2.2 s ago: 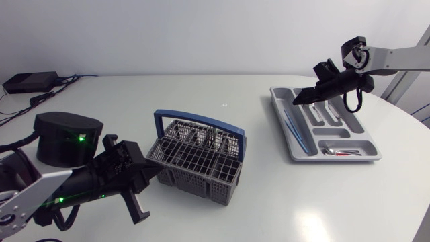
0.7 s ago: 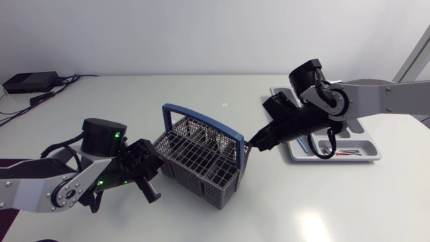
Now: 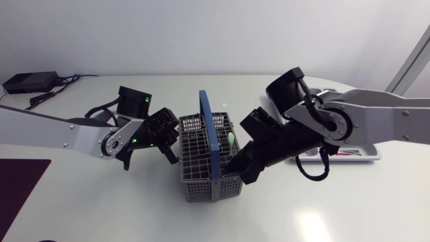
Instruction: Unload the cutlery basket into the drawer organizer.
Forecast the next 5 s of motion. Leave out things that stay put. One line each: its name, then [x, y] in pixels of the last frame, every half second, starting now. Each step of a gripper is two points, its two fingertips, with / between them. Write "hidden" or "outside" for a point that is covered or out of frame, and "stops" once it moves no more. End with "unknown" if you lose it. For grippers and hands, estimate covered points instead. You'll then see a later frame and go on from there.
gray cutlery basket with blue handle: [210, 153] [212, 153] [212, 153] [206, 155] [200, 156] [198, 157] [198, 157] [198, 157] [197, 155] [197, 154] [201, 151]
small green spoon: [230, 145] [232, 145] [232, 145] [228, 148] [223, 152] [221, 154] [221, 154] [221, 154] [220, 153] [218, 153] [211, 155]
silver fork: hidden hidden hidden hidden [205, 151] [205, 151] [205, 151] [205, 151] [204, 149] [202, 147] [197, 143]
robot's left gripper: [179, 138]/[180, 138] [176, 130]/[176, 131] [178, 123]/[178, 124] [181, 119]/[181, 120] [155, 123]/[155, 124] [157, 160]/[157, 161] [167, 181]/[168, 182] [162, 180]/[162, 182] [168, 206]/[168, 207] [166, 188]/[166, 189] [162, 173]/[162, 173]
robot's right gripper: [225, 171]/[225, 171] [247, 152]/[247, 152] [247, 167]/[247, 167] [229, 180]/[229, 180] [250, 140]/[250, 140] [240, 119]/[240, 119] [231, 112]/[231, 112] [230, 112]/[230, 112] [228, 112]/[228, 112] [224, 118]/[224, 118] [236, 128]/[236, 128]

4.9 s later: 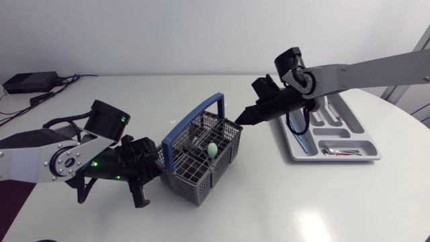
gray cutlery basket with blue handle: [200, 153] [205, 147] [207, 145] stops
small green spoon: [212, 156] [204, 152] [200, 151] [200, 151] [200, 151] [200, 151] [200, 150] [200, 148] [198, 138] [240, 122] [282, 106]
silver fork: [197, 144] [196, 139] [196, 136] stops
robot's left gripper: [162, 178]/[162, 178] [165, 143]/[165, 143] [154, 134]/[154, 135] [168, 154]/[168, 154] [170, 158]/[170, 158] [168, 160]/[168, 160] [167, 158]/[167, 159] [166, 159]/[166, 160] [166, 159]/[166, 159] [167, 159]/[167, 160] [172, 164]/[172, 164]
robot's right gripper: [233, 125]/[233, 125] [244, 143]/[244, 143] [260, 125]/[260, 125] [229, 138]/[234, 133] [209, 153]/[215, 147] [199, 146]/[207, 139] [196, 151]/[199, 148] [197, 144]/[197, 144] [195, 133]/[195, 133] [201, 119]/[202, 119] [283, 99]/[283, 99]

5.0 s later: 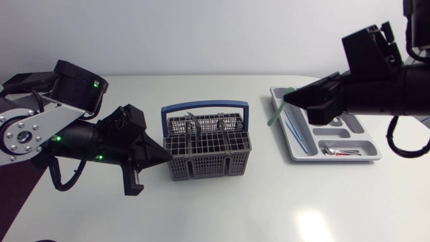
small green spoon: [282, 106] [330, 127] [340, 140] [340, 150] [343, 152] [343, 152] [343, 152] [343, 152] [343, 152] hidden hidden
robot's left gripper: [172, 164]/[172, 164] [174, 164]/[174, 164] [174, 163]/[174, 164] [175, 161]/[175, 162] [176, 162]/[177, 163] [177, 163]/[177, 163] [178, 162]/[178, 163] [178, 159]/[179, 160] [177, 152]/[178, 153] stops
robot's right gripper: [283, 99]/[283, 99] [332, 122]/[332, 122] [347, 131]/[348, 131] [341, 142]/[342, 141] [337, 148]/[350, 142] [333, 154]/[350, 146] [297, 129]/[313, 118] [247, 131]/[262, 115] [224, 138]/[239, 122] [209, 149]/[224, 133] [201, 146]/[215, 130]

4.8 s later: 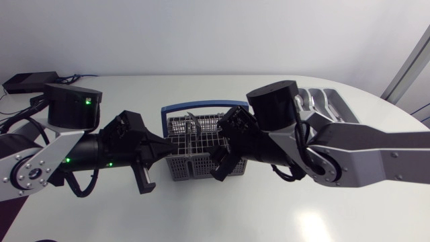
silver fork: [198, 135] [198, 135] [198, 135] [198, 135] [198, 135] [197, 130] [195, 115] [193, 102] [195, 93] stops
robot's left gripper: [177, 153]/[178, 153] [175, 149]/[176, 150] [174, 144]/[177, 150] [174, 143]/[177, 150] [174, 143]/[177, 150] [173, 142]/[177, 150] [176, 145]/[180, 154] [182, 136]/[185, 146] [184, 132]/[185, 140] [192, 143]/[192, 149] [194, 143]/[193, 148]
robot's right gripper: [206, 150]/[220, 134] [198, 141]/[213, 125] [194, 131]/[209, 116] [192, 127]/[200, 119] [190, 119]/[191, 119] [190, 108]/[190, 108] [189, 92]/[189, 92] [181, 72]/[181, 72] [194, 54]/[194, 54] [192, 55]/[192, 55] [190, 56]/[190, 56]

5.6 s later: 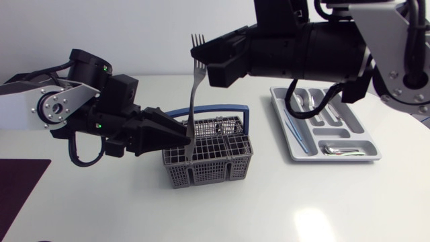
silver fork: [195, 94] [195, 95] [195, 96] [193, 91] [187, 78] [181, 65] [178, 57] [180, 55] [180, 53] [178, 52] [176, 51]
robot's left gripper: [193, 139]/[190, 148] [198, 145]/[194, 154] [199, 146]/[194, 155] [197, 150]/[197, 151] [183, 138]/[183, 138] [179, 119]/[179, 119] [180, 104]/[180, 104] stops
robot's right gripper: [190, 53]/[190, 53] [188, 55]/[188, 55] [191, 53]/[191, 53] [189, 53]/[191, 53] [188, 40]/[212, 34] [190, 47]/[217, 40] [179, 66]/[205, 57] [170, 68]/[196, 59] [170, 63]/[192, 56] [174, 61]/[188, 57] [172, 60]/[174, 60]

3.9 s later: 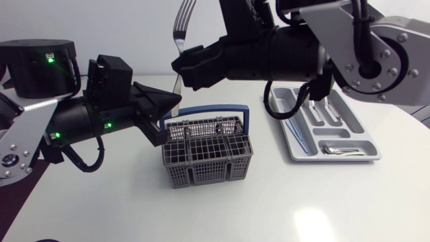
silver fork: [181, 53] [178, 52] [176, 51] [178, 50] [195, 49] [249, 48] [310, 62] [329, 77] [333, 87] [329, 93] [328, 95]
robot's left gripper: [182, 103]/[182, 103] [182, 103]/[182, 103] [183, 103]/[183, 103] [182, 101]/[184, 102] [170, 87]/[189, 104] [160, 93]/[181, 111] [153, 98]/[174, 116] [152, 101]/[174, 120] stops
robot's right gripper: [170, 66]/[193, 59] [173, 61]/[189, 56] [176, 60]/[179, 59] [173, 59]/[174, 59] [184, 58]/[186, 57] [249, 53]/[250, 52] [313, 63]/[314, 63] [332, 80]/[333, 80] [330, 89]/[330, 89] [327, 92]/[327, 92] [326, 96]/[327, 96]

